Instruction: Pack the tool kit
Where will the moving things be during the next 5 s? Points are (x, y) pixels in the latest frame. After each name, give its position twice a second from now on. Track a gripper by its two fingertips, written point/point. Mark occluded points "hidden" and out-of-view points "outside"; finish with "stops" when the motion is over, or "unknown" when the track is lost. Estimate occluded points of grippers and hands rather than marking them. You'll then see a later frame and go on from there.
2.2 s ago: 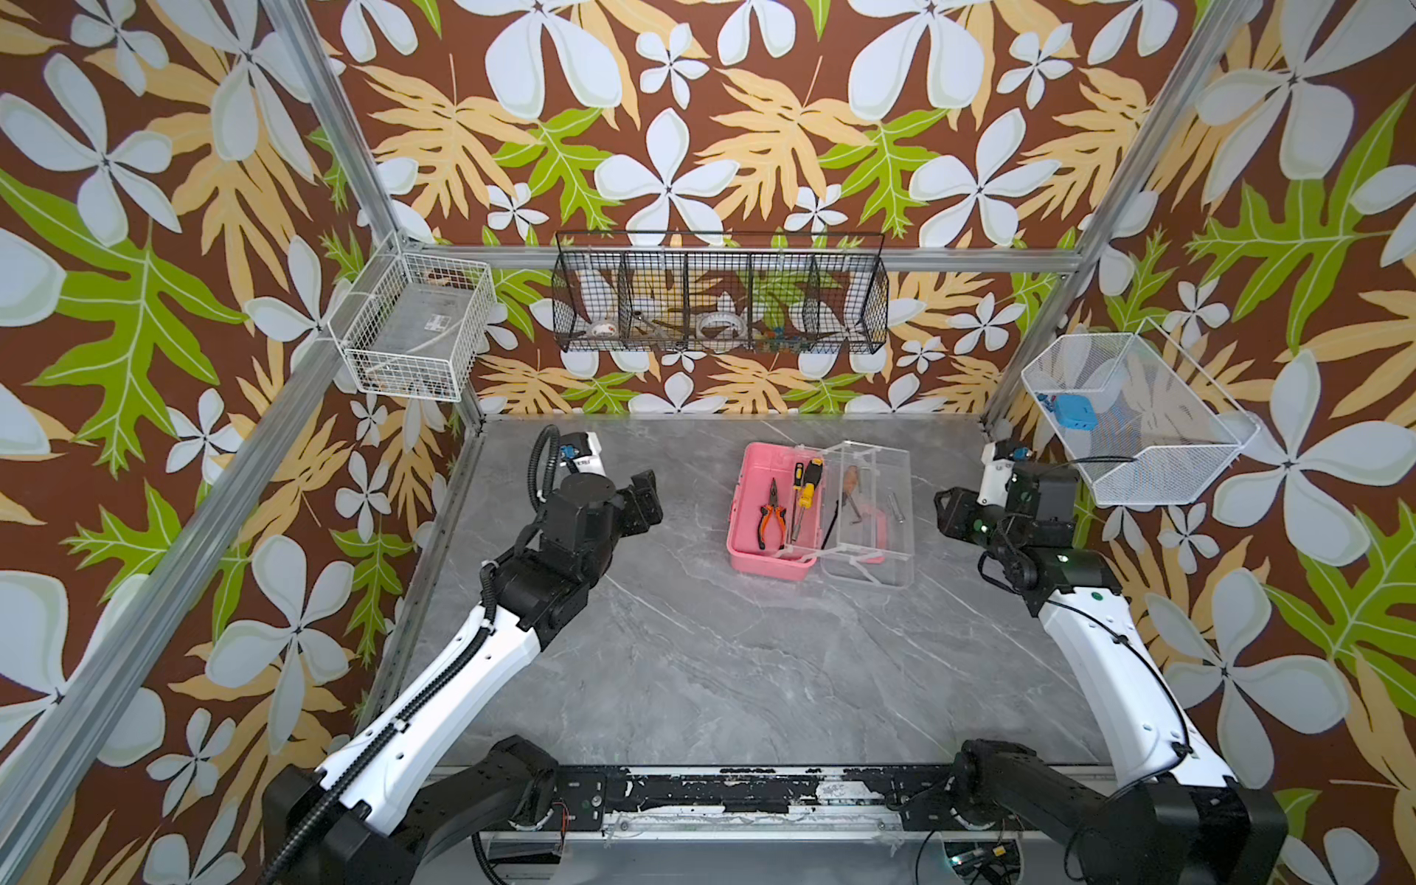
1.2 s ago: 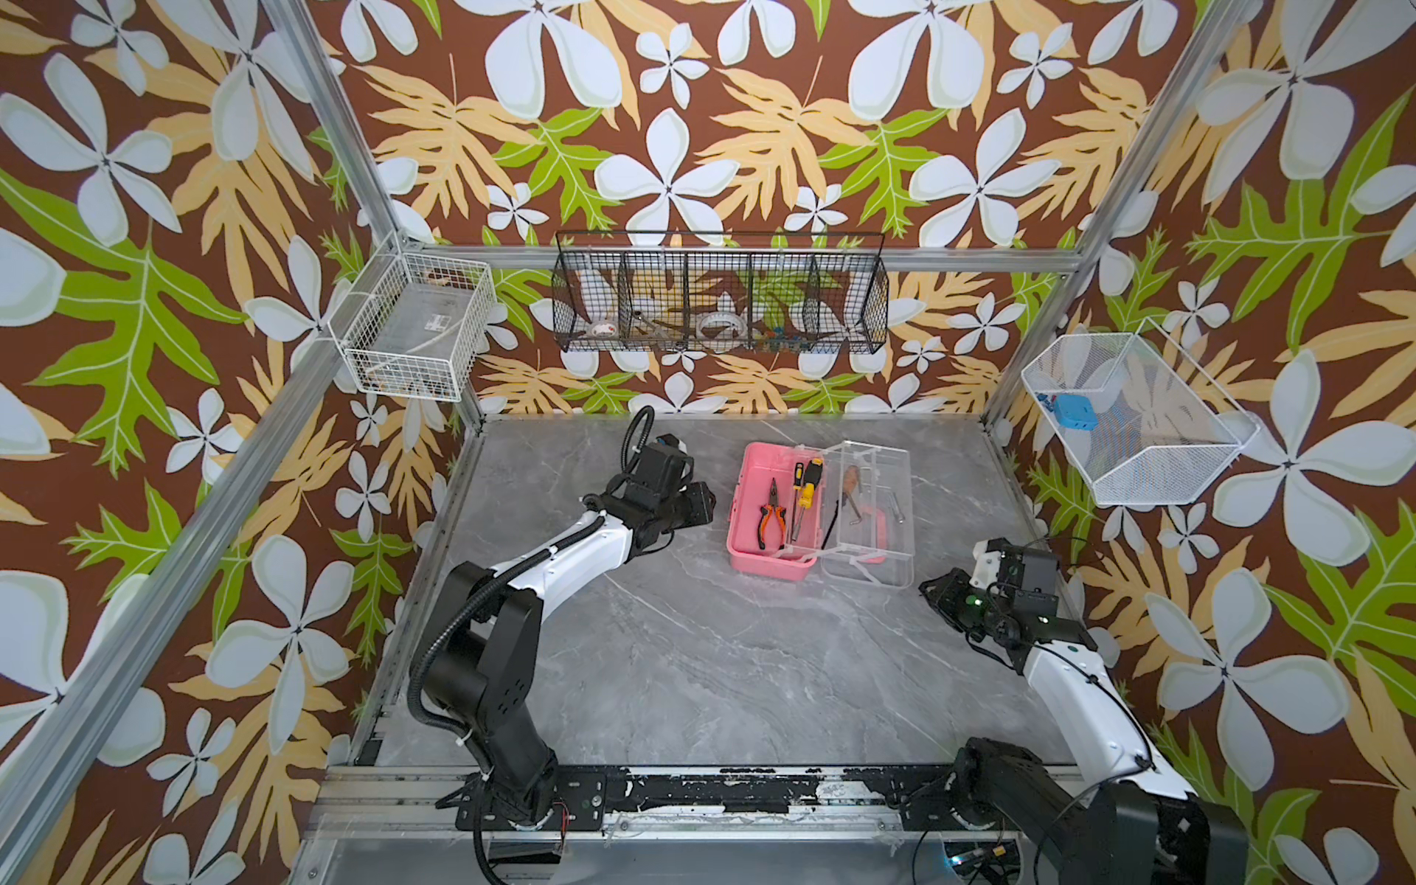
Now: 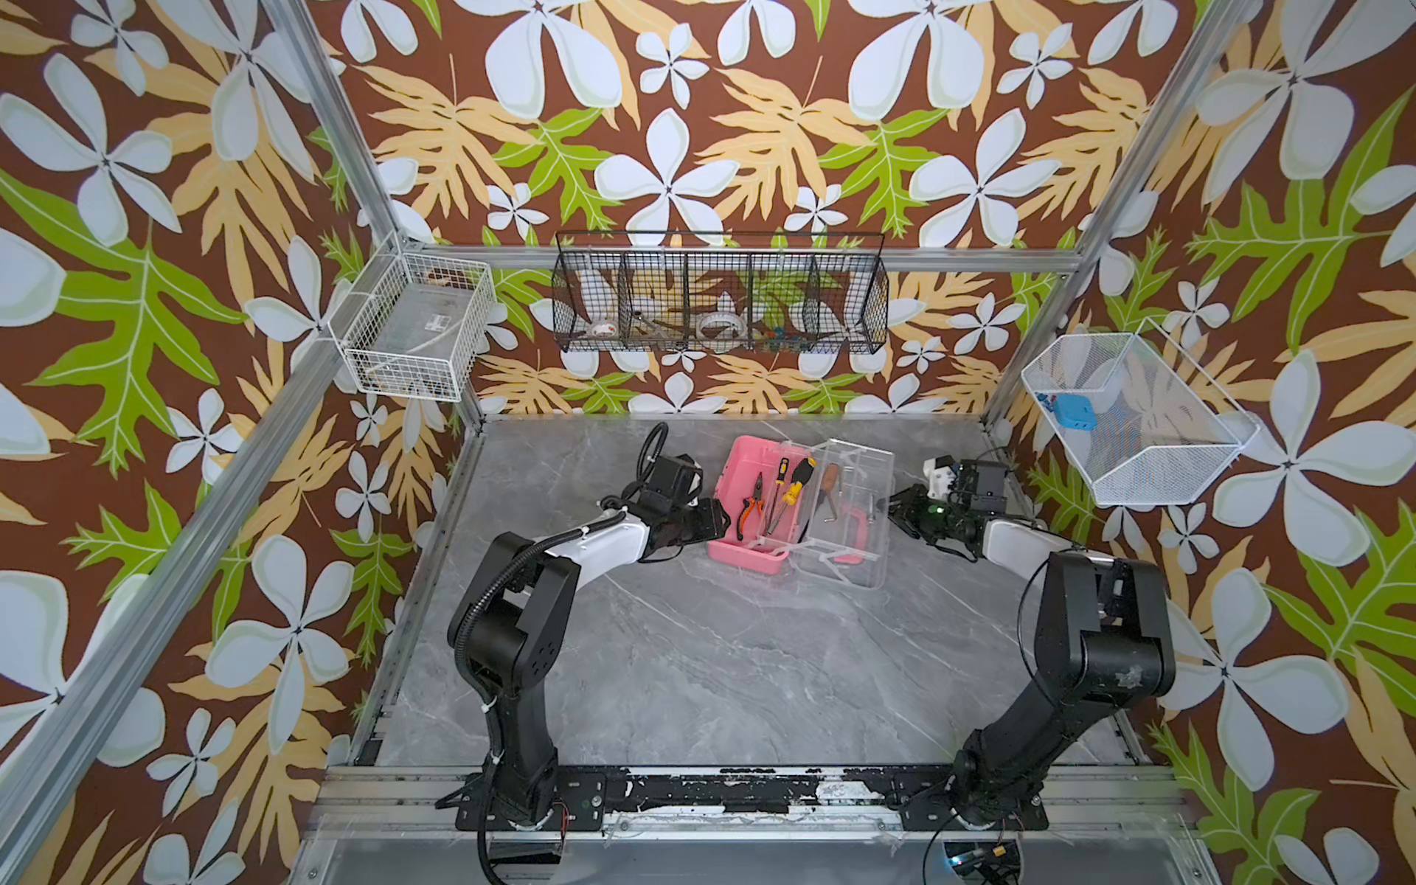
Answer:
pink toolbox with clear lid: (803, 509) (801, 509) (801, 505) (804, 497) (805, 485) (774, 481) (761, 482) (761, 484) (759, 487) stops
robot's left gripper: (707, 526)/(730, 521) (704, 544)/(718, 540) (706, 543)/(719, 539) (717, 543)/(731, 540) (725, 548)/(737, 546) (725, 556)/(737, 554) (725, 558)/(737, 555) (691, 538)/(719, 533) (696, 536)/(711, 532) (704, 535)/(710, 533) (712, 531)/(717, 529)
robot's right gripper: (877, 503)/(883, 509) (882, 534)/(891, 543) (874, 559)/(875, 559) (898, 530)/(898, 531) (892, 499)/(893, 499) (848, 478)/(849, 478) (825, 469)/(826, 469) (828, 462)/(829, 461) (824, 459)/(825, 459) (784, 470)/(784, 470) (756, 504)/(767, 499)

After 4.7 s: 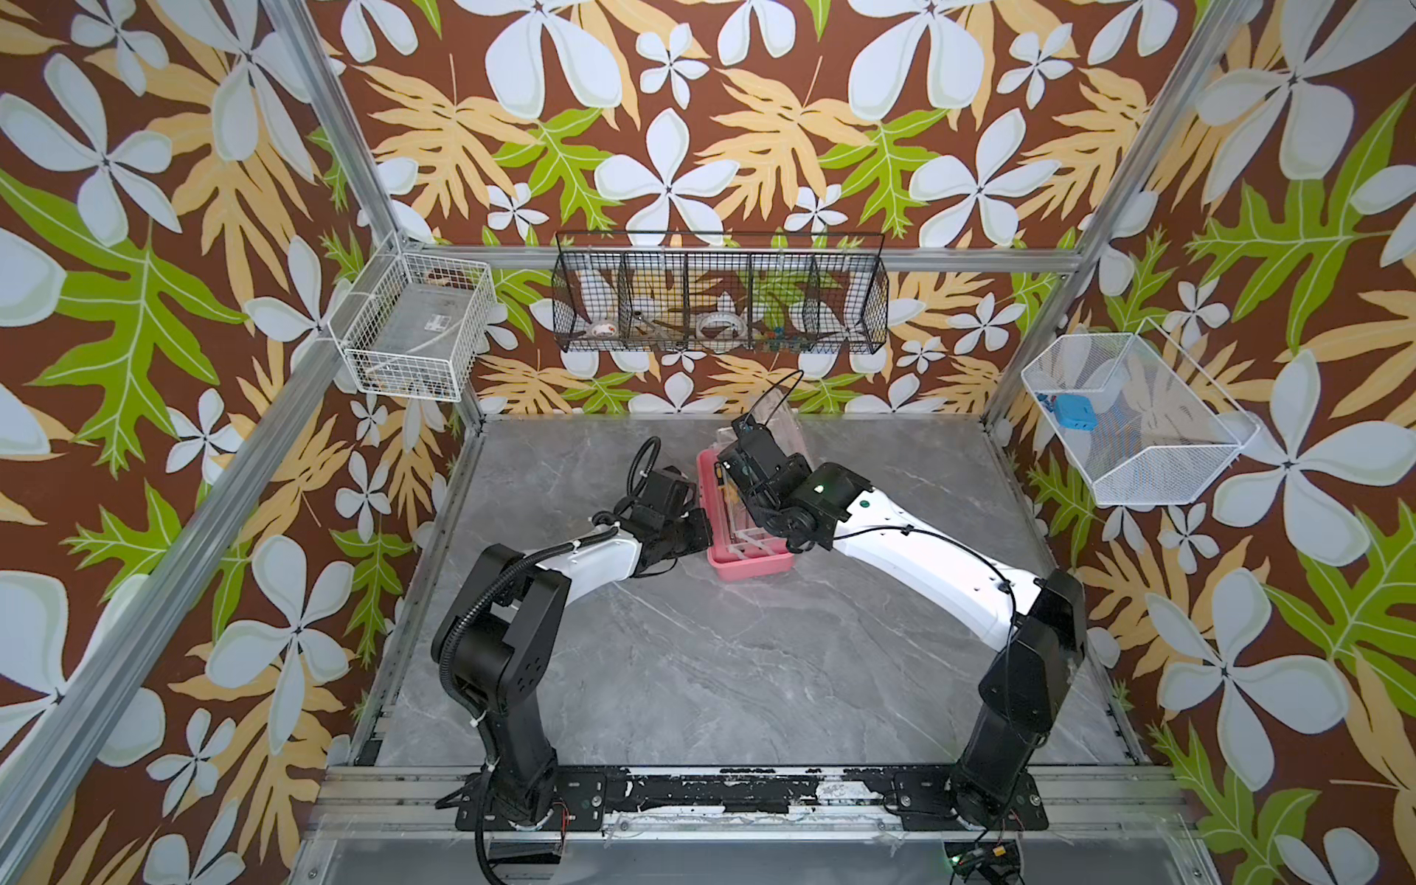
pink toolbox with clear lid: (754, 493) (755, 500) (756, 507) (757, 513) (772, 509) (781, 507) (783, 506) (790, 502) (801, 491) stops
robot's left gripper: (706, 534)/(712, 532) (712, 531)/(717, 529) (702, 529)/(706, 528) (674, 540)/(685, 536) (735, 548)/(746, 545) (754, 547)/(764, 544) (688, 552)/(713, 533) (715, 536)/(727, 515) (722, 532)/(734, 508) (743, 522)/(749, 504) (755, 523)/(763, 500)
robot's right gripper: (774, 478)/(775, 478) (737, 516)/(750, 509) (731, 481)/(770, 467) (718, 511)/(752, 493) (760, 486)/(803, 475) (775, 493)/(824, 478) (768, 493)/(814, 480) (790, 486)/(817, 481) (803, 474)/(830, 471) stops

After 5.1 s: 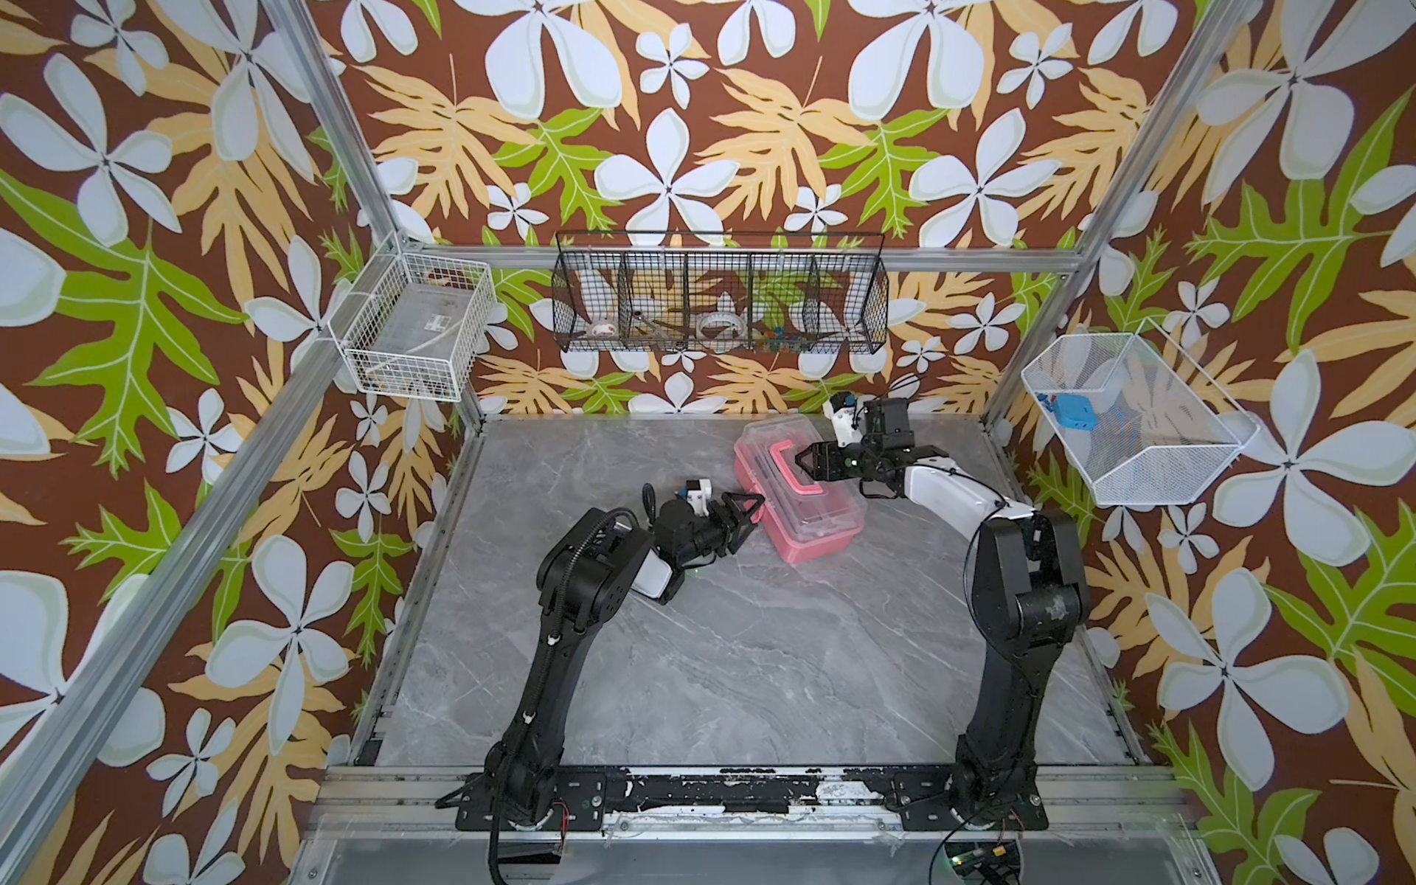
robot's left gripper: (756, 521)/(764, 498) (749, 513)/(755, 493) (750, 482)/(754, 465) (750, 494)/(754, 479) (752, 495)/(753, 491) (745, 506)/(747, 502) (749, 506)/(750, 502) (749, 507)/(751, 502) (752, 506)/(754, 502) (759, 519)/(760, 515) (708, 434)/(731, 414)
robot's right gripper: (798, 470)/(823, 467) (796, 471)/(822, 469) (794, 472)/(820, 470) (794, 472)/(819, 470) (793, 472)/(819, 470) (787, 475)/(815, 471) (805, 481)/(843, 478) (805, 484)/(806, 484) (787, 490)/(788, 490) (786, 483)/(787, 483) (812, 426)/(818, 425)

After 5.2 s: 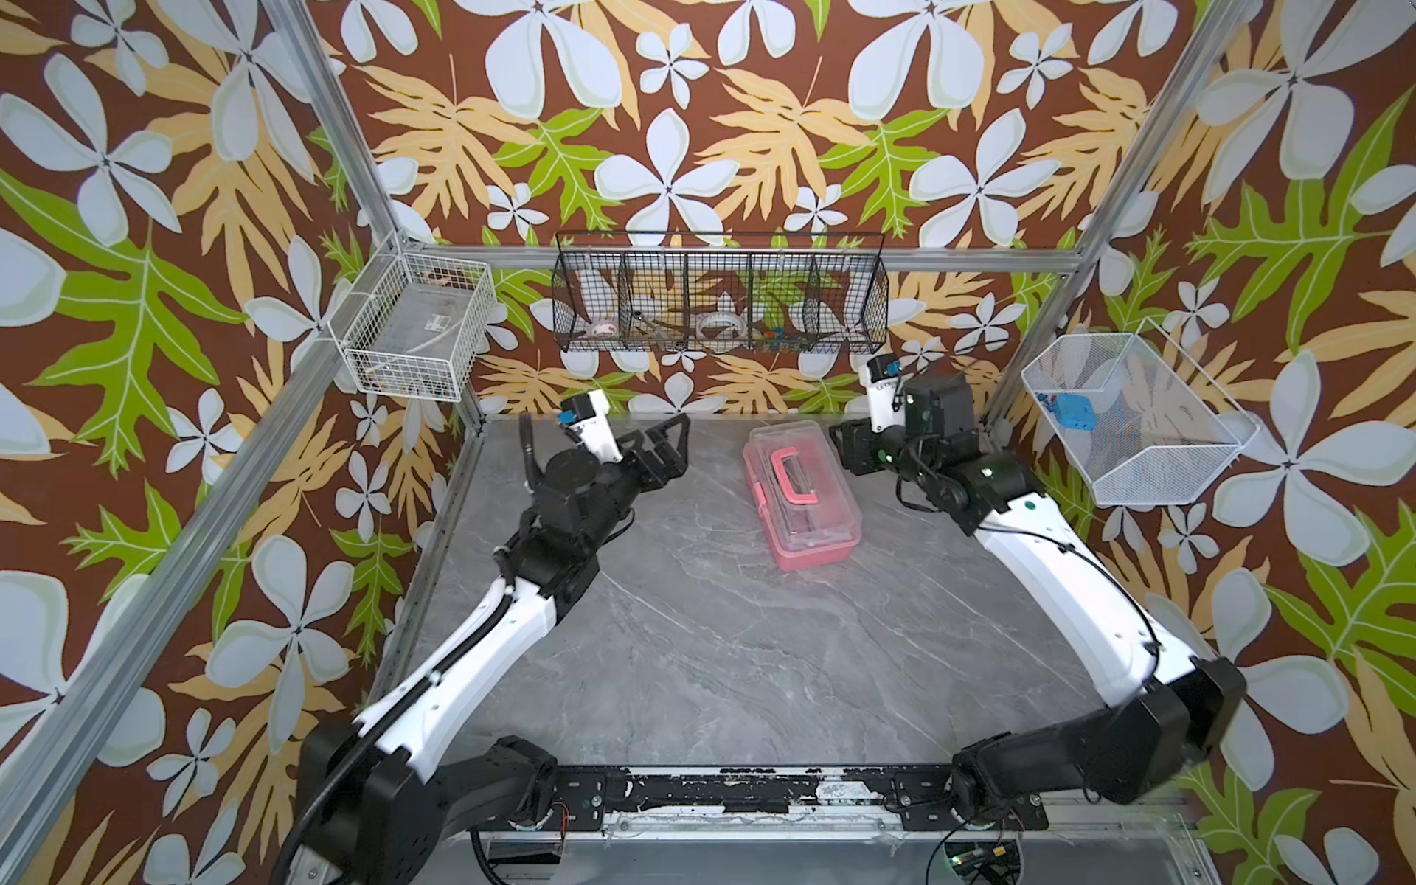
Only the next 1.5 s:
robot's left gripper: (642, 434)/(685, 419) (520, 541)/(584, 529) (506, 568)/(563, 550) (520, 562)/(574, 549)
robot's right gripper: (831, 431)/(861, 425) (860, 499)/(918, 485) (905, 533)/(964, 542) (907, 537)/(963, 545)

